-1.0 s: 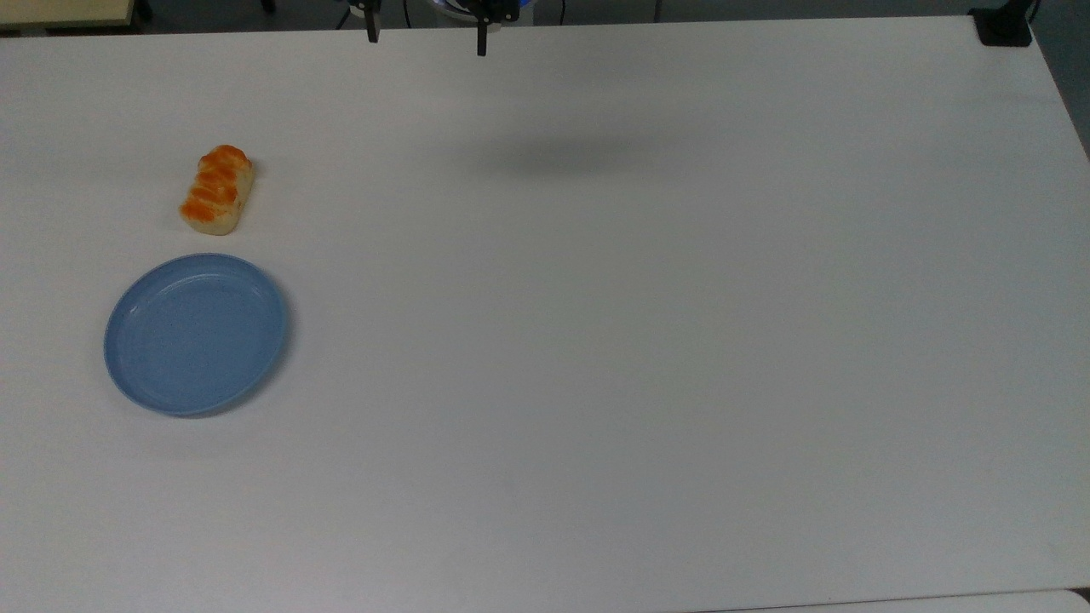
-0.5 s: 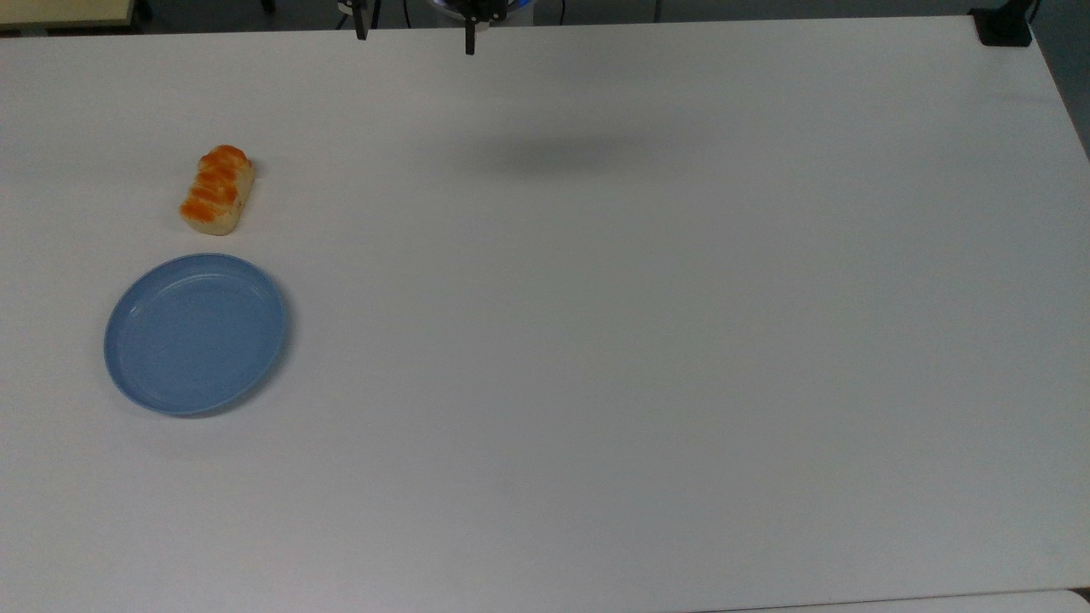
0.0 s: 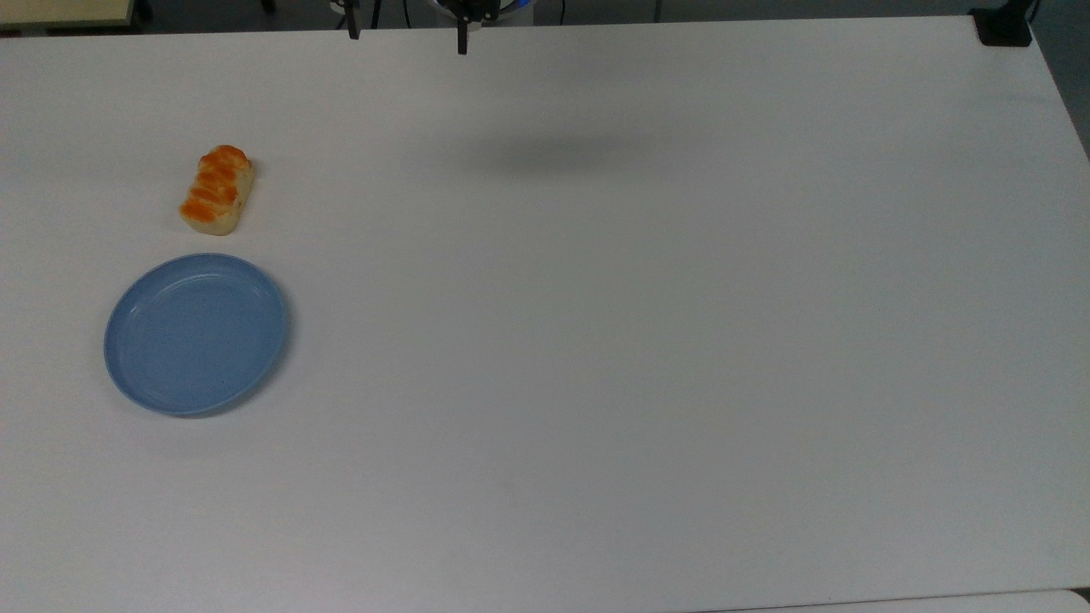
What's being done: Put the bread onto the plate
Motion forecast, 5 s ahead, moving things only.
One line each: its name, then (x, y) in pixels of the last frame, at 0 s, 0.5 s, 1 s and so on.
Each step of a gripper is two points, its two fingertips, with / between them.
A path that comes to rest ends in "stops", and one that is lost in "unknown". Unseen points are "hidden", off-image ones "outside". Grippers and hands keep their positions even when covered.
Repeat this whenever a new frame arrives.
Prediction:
golden bread roll: (218, 189) (218, 189) (218, 189) (218, 189) (218, 189) (220, 192) (178, 176) (173, 256) (180, 311) (203, 343) (204, 344)
black two-finger gripper: (354, 37)/(462, 53) (255, 29)/(359, 41) (212, 93)/(295, 108) (196, 145)/(270, 162) (184, 177)/(255, 194) (194, 185)/(239, 199) (154, 168)/(199, 182) (149, 244)/(199, 259) (148, 296)/(208, 307) (156, 323)/(232, 330) (182, 292)/(278, 304)

